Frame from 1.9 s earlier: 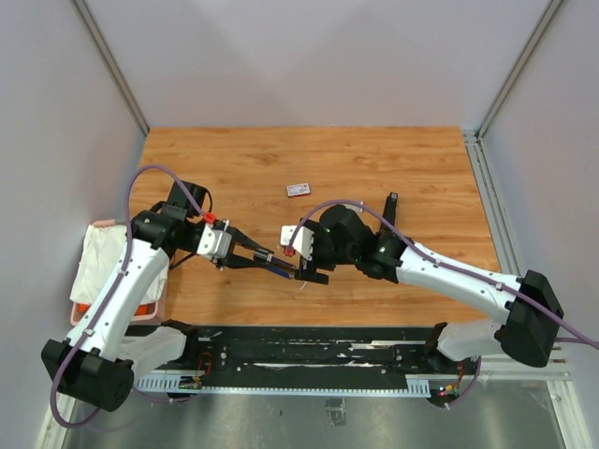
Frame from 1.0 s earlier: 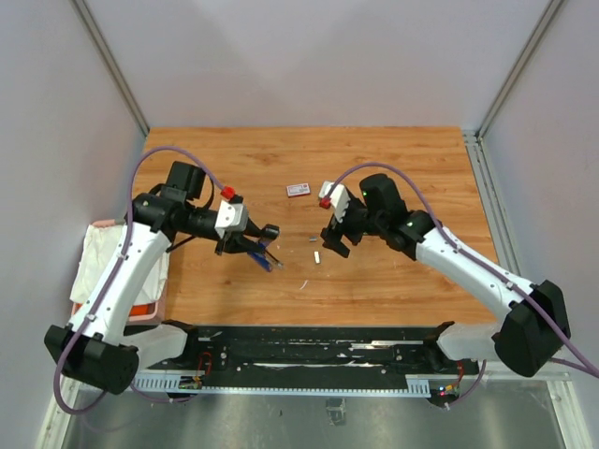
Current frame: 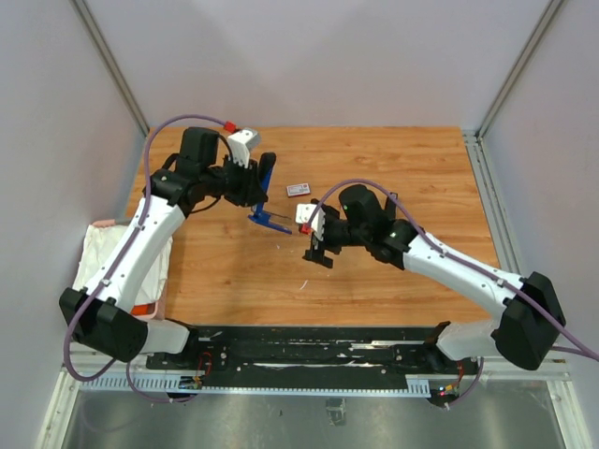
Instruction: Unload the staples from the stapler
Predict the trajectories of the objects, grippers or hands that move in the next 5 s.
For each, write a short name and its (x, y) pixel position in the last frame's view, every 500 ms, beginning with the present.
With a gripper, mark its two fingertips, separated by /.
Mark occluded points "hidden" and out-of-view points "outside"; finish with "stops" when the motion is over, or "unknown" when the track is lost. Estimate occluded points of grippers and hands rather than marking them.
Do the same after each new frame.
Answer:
blue stapler: (266, 202) (266, 203) (264, 203) (258, 215) (259, 217) (263, 218) (259, 221) (254, 223) (250, 224) (246, 224) (241, 223)
robot's left gripper: (263, 195)/(268, 197) (269, 203)/(272, 202) (264, 200)/(268, 200) (254, 212)/(258, 210) (254, 213)/(258, 212) (258, 215)/(262, 214) (247, 202)/(252, 199) (247, 204)/(251, 202) (246, 206)/(250, 204) (241, 205)/(245, 203) (235, 205)/(240, 203)
robot's right gripper: (303, 256)/(306, 224) (277, 249)/(281, 217) (283, 246)/(287, 219) (275, 258)/(279, 235) (276, 241)/(279, 212) (275, 249)/(275, 226) (261, 244)/(262, 236) (248, 254)/(255, 241) (260, 257)/(265, 250) (260, 260)/(268, 249) (253, 258)/(256, 255)

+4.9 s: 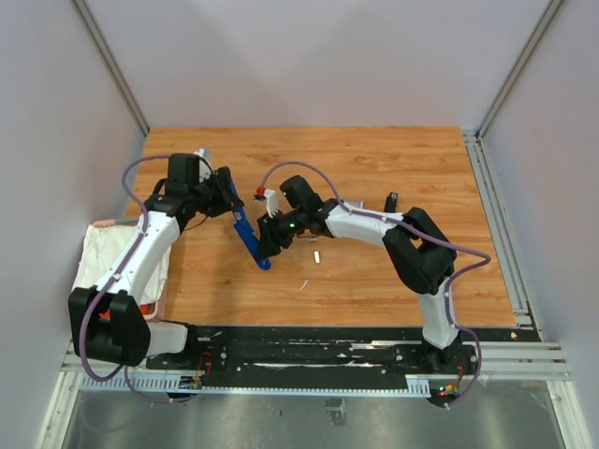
blue stapler: (242, 223) (229, 227) (232, 222) (235, 220) (232, 225) stops
robot's left gripper: (238, 205)/(242, 203) (223, 210)/(228, 208) (225, 208)/(229, 206) (230, 206)/(235, 204) (229, 208)/(234, 206) stops
robot's right gripper: (256, 258)/(260, 253) (239, 258)/(246, 254) (248, 248)/(257, 243) (245, 235)/(248, 221) (237, 257)/(240, 250) (231, 254)/(238, 250) (235, 256)/(243, 249) (230, 259)/(238, 254) (230, 262)/(233, 261) stops

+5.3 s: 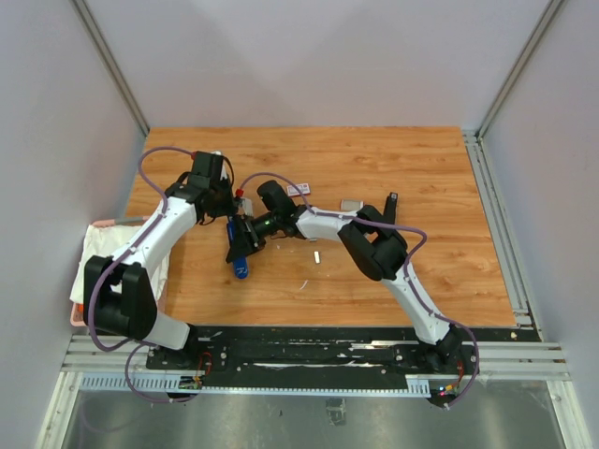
blue stapler: (233, 229) (235, 225) (236, 221) (241, 210) (248, 194) (255, 183) (255, 195) (258, 207) (267, 220) (274, 226) (275, 228)
robot's left gripper: (232, 210)/(237, 209) (232, 210)/(237, 209) (233, 206)/(238, 205) (237, 197)/(242, 195) (241, 185)/(246, 184) (248, 175)/(253, 174) (256, 203)/(260, 203) (248, 201)/(252, 203) (260, 215)/(264, 218) (269, 221)/(271, 226) (270, 222)/(271, 227)
robot's right gripper: (226, 262)/(233, 261) (227, 262)/(234, 261) (231, 257)/(239, 253) (239, 246)/(247, 237) (252, 225)/(261, 215) (268, 198)/(276, 193) (291, 163)/(301, 164) (293, 184)/(305, 186) (282, 211)/(286, 197) (282, 241)/(277, 218) (277, 240)/(274, 229)

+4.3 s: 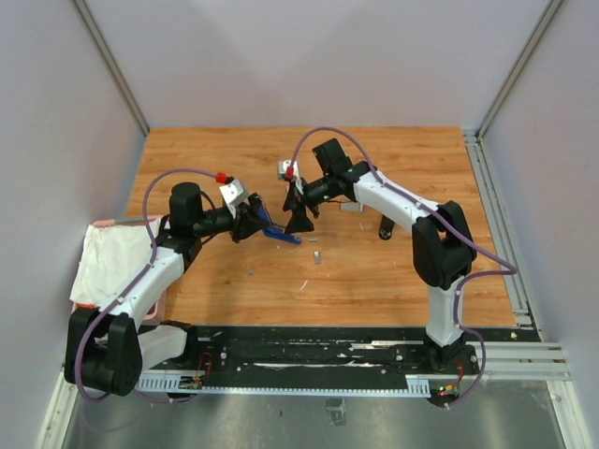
blue stapler: (273, 225) (274, 227) (276, 229) (276, 226) (277, 214) (277, 212) (257, 224) (255, 235) stops
robot's left gripper: (267, 218)/(269, 223) (270, 222)/(272, 227) (270, 224)/(271, 228) (268, 221)/(270, 226) (247, 199)/(257, 213) (219, 193)/(239, 211) (175, 192)/(203, 204) (170, 196)/(199, 206) (173, 198)/(201, 208) (182, 202)/(207, 216) (189, 207)/(212, 225)
robot's right gripper: (284, 233)/(282, 211) (277, 240)/(274, 228) (277, 239)/(276, 233) (277, 237)/(275, 230) (279, 224)/(279, 219) (280, 221)/(281, 215) (262, 232)/(263, 226) (259, 238)/(260, 232) (258, 239)/(259, 234) (253, 239)/(257, 219) (268, 221)/(275, 196)

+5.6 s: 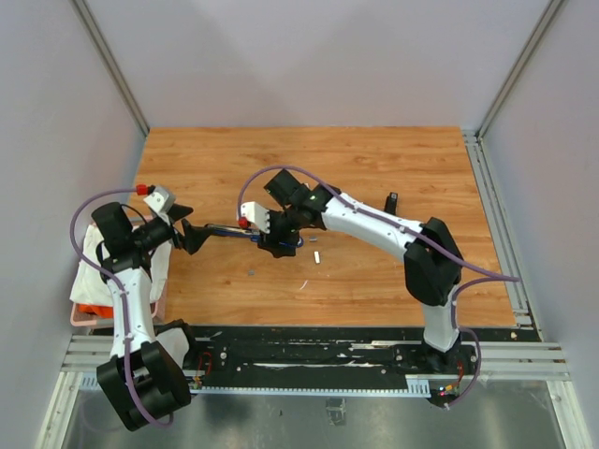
small silver staple strip: (251, 272) (251, 272) (251, 272) (251, 272) (251, 272) (251, 272) (251, 272) (251, 272) (251, 272) (254, 269) (277, 244)
robot's left gripper: (193, 209)/(214, 228) (191, 211)/(213, 230) (183, 210)/(206, 226) (172, 202)/(198, 217) stops
robot's right gripper: (275, 257)/(274, 238) (254, 265)/(253, 256) (250, 267)/(250, 259) (251, 263)/(251, 256) (251, 267)/(252, 261) (249, 268)/(249, 263) (248, 269)/(248, 265) (249, 271)/(249, 266) (249, 272)/(249, 269) (250, 270)/(250, 270) (250, 260)/(250, 259)

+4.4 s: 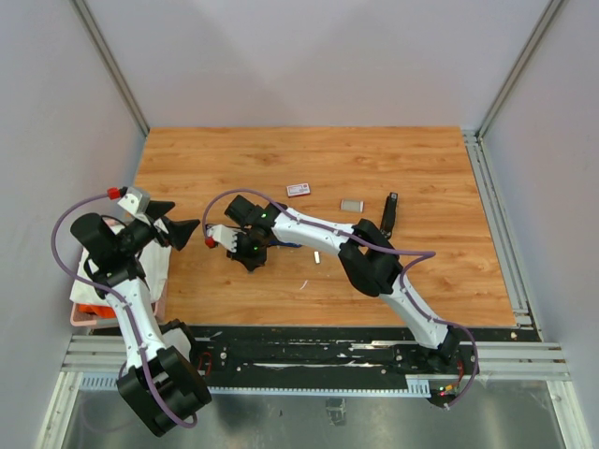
small silver staple strip: (251, 272) (274, 247) (298, 222) (321, 215) (335, 220) (333, 225) stops
robot's right gripper: (249, 271)/(249, 270) (250, 264)/(250, 263) (283, 227)/(284, 227) (328, 212)/(329, 212) (334, 221)/(334, 221) (333, 224)/(336, 222) (334, 215)/(341, 208) (334, 208)/(344, 198) (334, 209)/(345, 200) (331, 212)/(342, 203) (328, 216)/(339, 208)

